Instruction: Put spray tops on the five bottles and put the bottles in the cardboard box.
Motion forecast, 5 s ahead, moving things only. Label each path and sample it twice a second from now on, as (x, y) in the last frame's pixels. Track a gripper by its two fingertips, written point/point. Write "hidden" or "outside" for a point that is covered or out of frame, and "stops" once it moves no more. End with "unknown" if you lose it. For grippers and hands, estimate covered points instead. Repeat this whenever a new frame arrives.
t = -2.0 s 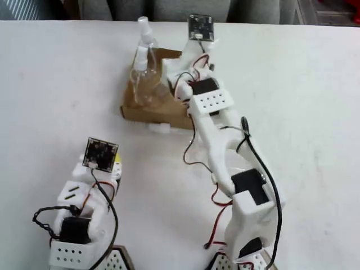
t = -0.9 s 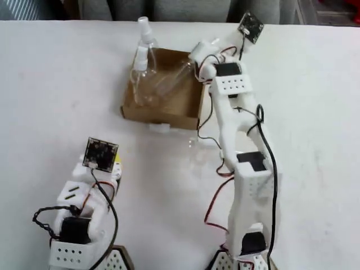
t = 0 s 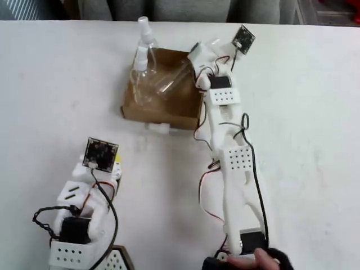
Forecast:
clear plastic bottle: (174, 79) (175, 82) (176, 86) (177, 90) (176, 94) stops
white spray top: (206, 48) (211, 45) (215, 42) (226, 36) (258, 29) (291, 60) (331, 77) hidden hidden hidden hidden
right gripper: (199, 44)/(209, 53) (206, 37)/(217, 47) (214, 30)/(225, 40) (227, 22)/(238, 31) (260, 17)/(272, 25) (295, 46)/(306, 53) (332, 79)/(343, 87) (317, 111)/(329, 119) (302, 124)/(316, 133) (287, 137)/(303, 146) (229, 115)/(251, 122)

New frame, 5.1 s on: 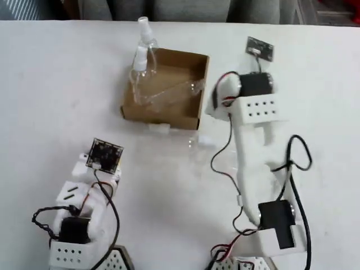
clear plastic bottle: (176, 94) (176, 94) (176, 94) (175, 90) (175, 87) (178, 84) (180, 80) (186, 63) (213, 57) (208, 101) (203, 145)
right gripper: (215, 109)/(239, 115) (176, 100)/(199, 109) (169, 100)/(189, 109) (166, 97)/(185, 106) (165, 95)/(183, 102) (168, 91)/(184, 98) (170, 86)/(187, 93) (174, 72)/(192, 77) (205, 69)/(228, 71) (200, 112)/(222, 110) (194, 156)/(216, 149)

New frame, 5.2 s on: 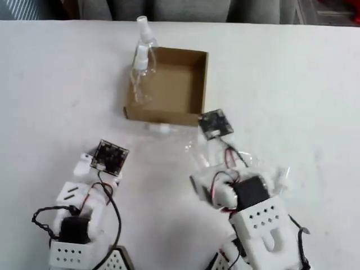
clear plastic bottle: (201, 163) (296, 170) (314, 188) (325, 196) (330, 196) (332, 196) (332, 196) (332, 196) (332, 196) (332, 196) hidden
left gripper: (106, 148)/(112, 151) (106, 148)/(112, 151) (106, 148)/(112, 151) (106, 148)/(112, 151) (107, 148)/(113, 152) (107, 148)/(113, 152) (107, 148)/(113, 152) (107, 148)/(113, 152) (107, 148)/(113, 152) (108, 150)/(114, 153) (116, 154)/(122, 158)
right gripper: (192, 174)/(214, 165) (285, 178)/(308, 185) (302, 193)/(323, 200) (313, 199)/(336, 207) (324, 201)/(347, 211) (327, 200)/(348, 211) (321, 196)/(343, 209) (315, 193)/(339, 206) (314, 190)/(336, 204) (314, 188)/(334, 202) outside

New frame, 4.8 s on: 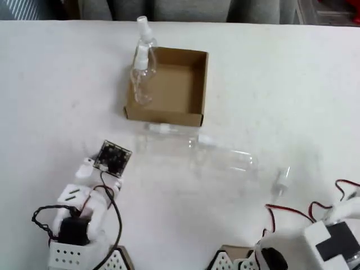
clear plastic bottle: hidden hidden hidden hidden hidden hidden hidden hidden hidden (333, 133) (264, 124)
white spray top: (282, 181) (282, 181) (282, 181) (282, 181) hidden hidden hidden hidden hidden (224, 130) (151, 109)
left gripper: (109, 151)/(115, 155) (130, 152)/(138, 157) (198, 163)/(207, 172) (262, 175)/(275, 193) (272, 174)/(291, 197) (274, 175)/(292, 191) (276, 178)/(289, 186) (274, 165)/(284, 172) (270, 149)/(278, 157) (227, 135)/(237, 143) (147, 107)/(166, 114)
right gripper: outside outside outside outside outside outside outside outside outside (316, 131)/(343, 133) (246, 119)/(274, 118)

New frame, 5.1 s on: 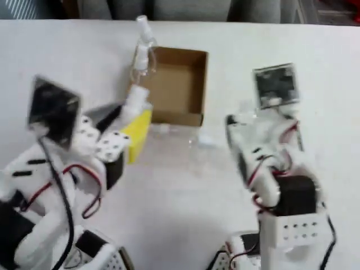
clear plastic bottle: (247, 121) (197, 136) (180, 146) (177, 149) stops
white spray top: (134, 104) (69, 59) (90, 19) (143, 23) (184, 51) (180, 60) (182, 65) (177, 65) (178, 63) (181, 62) (180, 58)
left gripper: (130, 101)/(151, 108) (62, 54)/(90, 51) (79, 14)/(110, 10) (133, 15)/(163, 17) (178, 40)/(203, 47) (175, 49)/(201, 56) (177, 55)/(202, 62) (172, 55)/(196, 62) (173, 54)/(196, 60) (176, 53)/(199, 57) (175, 50)/(199, 54)
right gripper: (229, 116)/(258, 114) (178, 130)/(202, 119) (160, 141)/(183, 128) (157, 145)/(182, 133) stops

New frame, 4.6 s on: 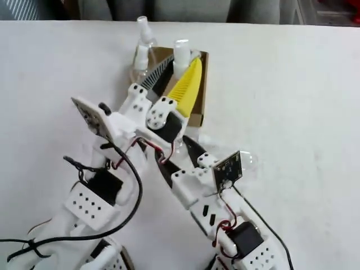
clear plastic bottle: (178, 150) (178, 150) (178, 150) (178, 150) (180, 149) (184, 146) (202, 137) (210, 123) (209, 106) (199, 118) (187, 136)
white spray top: (181, 61) (180, 57) (182, 71) (179, 85) (176, 101) (190, 124) (212, 117) (224, 100) (230, 76) (211, 92) (207, 127)
left gripper: (177, 53)/(199, 57) (175, 49)/(199, 53) (177, 65)/(198, 68) (175, 80)/(194, 83) (171, 91)/(194, 97) (172, 96)/(210, 112) (161, 116)/(184, 124) (172, 139)/(183, 144) (197, 165)/(199, 168) (191, 153)/(195, 158) (193, 163)/(197, 168)
right gripper: (157, 147)/(183, 135) (157, 147)/(183, 134) (157, 147)/(184, 135) (158, 147)/(185, 134) (160, 146)/(186, 133) (165, 143)/(192, 131) (187, 126)/(218, 123) (198, 109)/(232, 107) (201, 90)/(236, 86) (186, 105)/(215, 104) (174, 128)/(198, 119)

